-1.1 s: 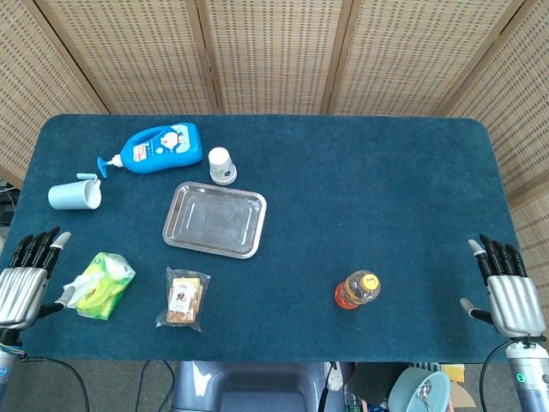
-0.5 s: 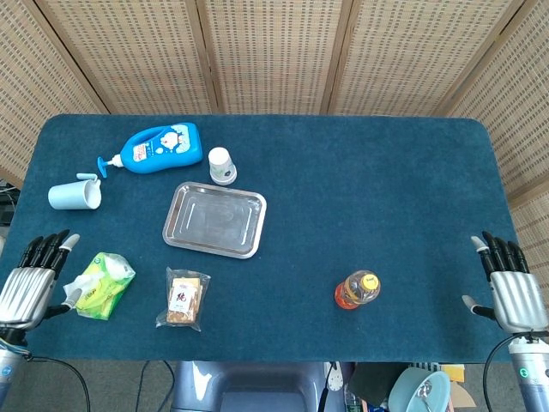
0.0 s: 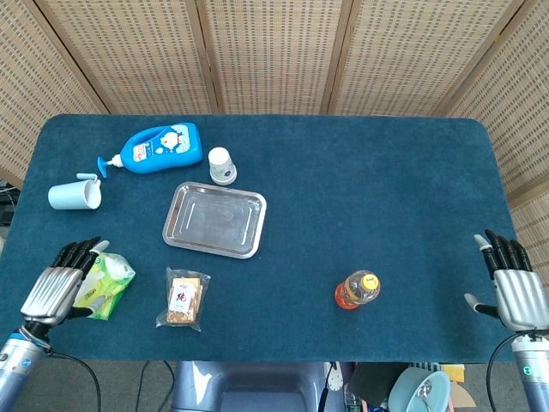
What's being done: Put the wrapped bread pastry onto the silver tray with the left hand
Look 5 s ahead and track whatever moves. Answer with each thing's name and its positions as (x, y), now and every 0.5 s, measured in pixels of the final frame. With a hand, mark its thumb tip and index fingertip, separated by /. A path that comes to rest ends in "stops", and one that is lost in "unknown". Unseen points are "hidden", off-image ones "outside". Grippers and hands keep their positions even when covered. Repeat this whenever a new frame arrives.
wrapped bread pastry: (184, 299) (184, 299) (184, 299) (184, 299) (185, 297) (185, 293) (180, 284) (173, 242) (182, 214) (195, 218) (196, 227)
left robot hand: (103, 298)/(108, 242) (135, 313)/(147, 258) (150, 323)/(167, 265) (159, 323)/(177, 265) (171, 320)/(189, 269) (175, 314)/(190, 273) (169, 302)/(183, 263) (163, 260)/(172, 219) (170, 231)/(179, 190) (176, 234)/(190, 187) (152, 240)/(165, 182)
right robot hand: (467, 295)/(476, 236) (469, 295)/(480, 236) (470, 294)/(481, 235) (471, 295)/(482, 236) (470, 295)/(481, 236) (471, 296)/(483, 237) (471, 297)/(483, 238) (470, 301)/(483, 242) (467, 304)/(479, 246) (469, 299)/(483, 241) (475, 292)/(493, 233)

